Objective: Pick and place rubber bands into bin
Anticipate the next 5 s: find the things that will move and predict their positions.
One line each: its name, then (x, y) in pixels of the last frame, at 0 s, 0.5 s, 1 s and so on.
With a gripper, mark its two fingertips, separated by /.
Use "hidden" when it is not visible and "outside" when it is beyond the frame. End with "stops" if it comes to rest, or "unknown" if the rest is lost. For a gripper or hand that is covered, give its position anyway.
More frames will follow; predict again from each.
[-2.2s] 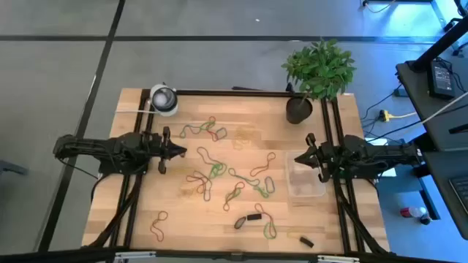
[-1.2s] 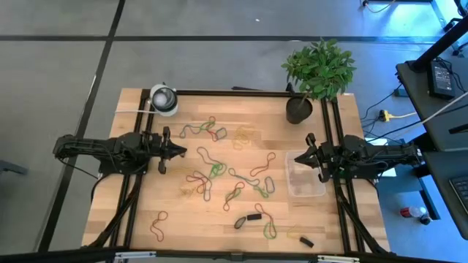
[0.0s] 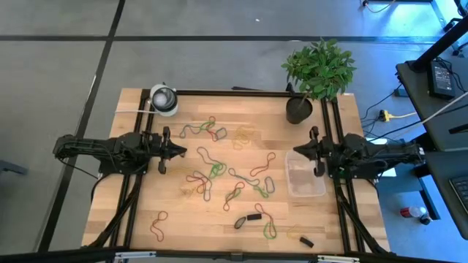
red rubber band: (263, 165) (263, 165) (263, 165) (263, 165) (262, 165) (261, 166) hidden hidden hidden (299, 173) (300, 174)
robot's right gripper: (293, 148)/(293, 148) (277, 130)/(277, 130) (263, 155)/(262, 151) (265, 165)/(262, 159) (262, 170)/(261, 166) (259, 160)/(259, 160) (285, 139)/(285, 139) (311, 160)/(311, 160) (302, 175)/(302, 174) (304, 178)/(308, 175) (307, 173)/(308, 171)

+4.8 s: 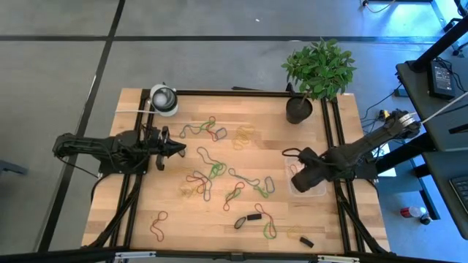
robot's left gripper: (187, 147)/(187, 147) (199, 149)/(199, 149) (201, 153)/(202, 156) (196, 144)/(200, 148) (200, 149)/(201, 149) (215, 150)/(215, 150) (202, 149)/(204, 151) (202, 147)/(205, 149) (205, 151)/(206, 151) (234, 139)/(234, 139) (256, 135)/(256, 135)
robot's right gripper: (305, 175)/(308, 172) (313, 171)/(313, 171) (310, 164)/(310, 164) (307, 164)/(307, 164) (306, 160)/(306, 159) (308, 161)/(308, 160) (307, 163)/(307, 163) (306, 166)/(306, 165) (305, 164)/(305, 163) (307, 164)/(307, 164) (315, 157)/(315, 157)

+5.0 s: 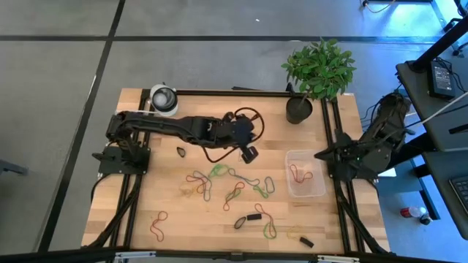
robot's left gripper: (256, 135)/(256, 135) (298, 147)/(298, 147) (307, 160)/(307, 160) (304, 159)/(307, 166) (285, 157)/(285, 158) (266, 172)/(266, 172) (232, 169)/(232, 169) (217, 172)/(217, 172) (217, 175)/(217, 175) stops
robot's right gripper: (315, 157)/(315, 157) (317, 154)/(317, 154) (317, 156)/(317, 156) (317, 158)/(317, 158) (317, 159)/(317, 158) (308, 165)/(308, 164) (290, 190)/(290, 190) (309, 233)/(310, 231) (307, 246)/(312, 238) (310, 245)/(310, 244) (299, 199)/(299, 199)

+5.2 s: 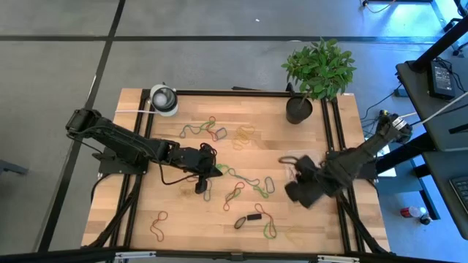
robot's left gripper: (222, 175)/(222, 175) (223, 174)/(223, 174) (224, 167)/(224, 167) (224, 162)/(225, 166) (207, 157)/(209, 161) (172, 163)/(177, 169) (173, 164)/(179, 171) (173, 170)/(175, 172) (181, 173)/(181, 173) (203, 164)/(203, 164) (248, 157)/(248, 157)
robot's right gripper: (299, 179)/(299, 179) (301, 177)/(302, 176) (302, 177)/(307, 173) (305, 174)/(306, 170) (310, 158)/(311, 156) (310, 156)/(311, 154) (309, 155)/(310, 153) (309, 155)/(309, 153) (310, 153)/(310, 152) (316, 148)/(316, 147) (319, 145)/(319, 145)

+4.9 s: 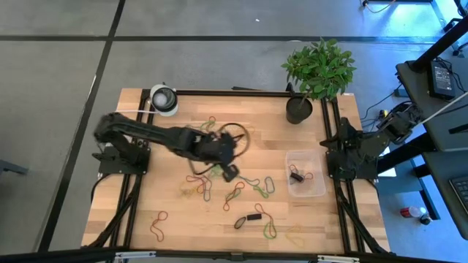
robot's left gripper: (236, 157)/(236, 157) (300, 155)/(300, 155) (303, 164)/(304, 165) (295, 162)/(296, 168) (280, 167)/(280, 167) (263, 173)/(263, 173) (230, 164)/(230, 164) (213, 160)/(213, 160) stops
robot's right gripper: (320, 145)/(320, 144) (319, 144)/(319, 144) (318, 145)/(318, 145) (318, 145)/(318, 145) (302, 158)/(302, 158) (286, 169)/(286, 169) (269, 173)/(269, 173) (264, 189)/(266, 185) (259, 195)/(262, 189) (258, 188)/(258, 188) (283, 164)/(283, 164)

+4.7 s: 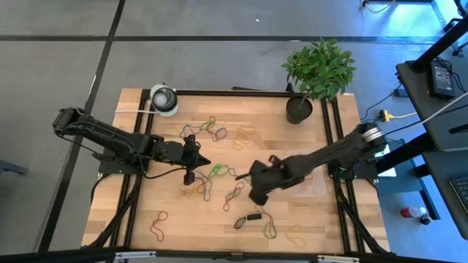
robot's left gripper: (211, 163)/(211, 163) (211, 163)/(211, 163) (211, 161)/(211, 161) (211, 159)/(211, 159) (211, 159)/(211, 159) (212, 156)/(212, 156) (212, 154)/(212, 154) (212, 151)/(213, 155) (209, 141)/(213, 148) (180, 141)/(187, 144) (178, 152)/(183, 154)
robot's right gripper: (257, 179)/(257, 179) (298, 161)/(298, 161) (305, 174)/(305, 173) (303, 176)/(306, 172) (303, 175)/(307, 170) (302, 174)/(304, 171) (301, 172)/(302, 172) (305, 167)/(305, 167) (312, 158)/(312, 158) (317, 146)/(317, 146) (316, 138)/(316, 138)

